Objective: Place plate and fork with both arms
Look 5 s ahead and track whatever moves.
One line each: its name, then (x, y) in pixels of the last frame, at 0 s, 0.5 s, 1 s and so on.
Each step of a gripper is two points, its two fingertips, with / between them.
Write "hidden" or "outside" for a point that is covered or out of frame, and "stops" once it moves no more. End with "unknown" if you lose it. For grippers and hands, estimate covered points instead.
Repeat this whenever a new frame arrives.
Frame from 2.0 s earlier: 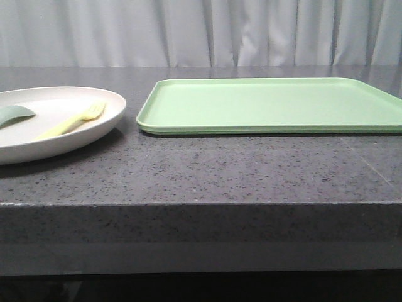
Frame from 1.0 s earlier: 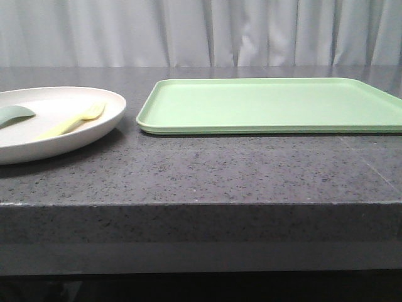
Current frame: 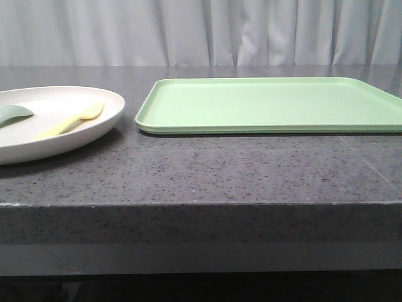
white plate: (51, 124) (51, 124) (51, 124) (51, 124) (51, 124) (51, 124) (53, 124) (58, 114) (84, 73) (190, 64) (265, 80)
yellow fork: (73, 120) (73, 120) (73, 120) (73, 120) (73, 120) (73, 120) (75, 120) (83, 111) (116, 73) (225, 65) (293, 82)
gray-green spoon: (11, 115) (11, 115) (11, 115) (11, 115) (11, 115) (11, 115) (12, 115) (17, 106) (45, 70) (157, 62) (229, 78)
robot's left gripper: outside outside outside outside outside outside outside outside outside (128, 57)/(130, 56) (198, 86)/(200, 85)

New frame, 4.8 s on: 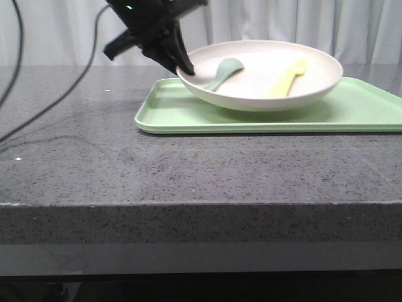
white plate: (260, 75) (272, 87) (279, 94) stops
yellow fork: (288, 78) (299, 89) (307, 95) (307, 95) (307, 95) (307, 95) (307, 95) (307, 95) (307, 95) (306, 95) (310, 72)
gray-green spoon: (224, 73) (236, 84) (244, 91) stops
robot's left gripper: (185, 71)/(186, 70) (205, 88)/(206, 87) (195, 58)/(215, 46) (185, 15)/(186, 15) outside outside outside outside stops
robot's right gripper: outside outside outside outside outside outside outside (355, 20)/(394, 25) (294, 73)/(326, 78) (292, 92)/(318, 96) (304, 77)/(310, 78)

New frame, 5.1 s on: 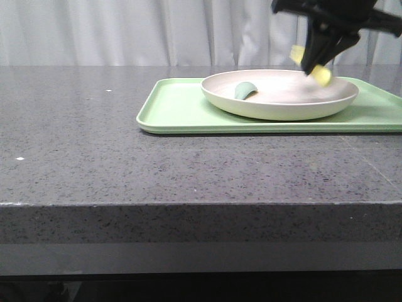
yellow fork: (312, 65) (384, 62) (380, 93) (380, 100) stops
robot's right gripper: (313, 61)/(319, 62) (385, 58)/(392, 59) (377, 94)/(384, 95) (379, 57)/outside outside outside outside outside stops

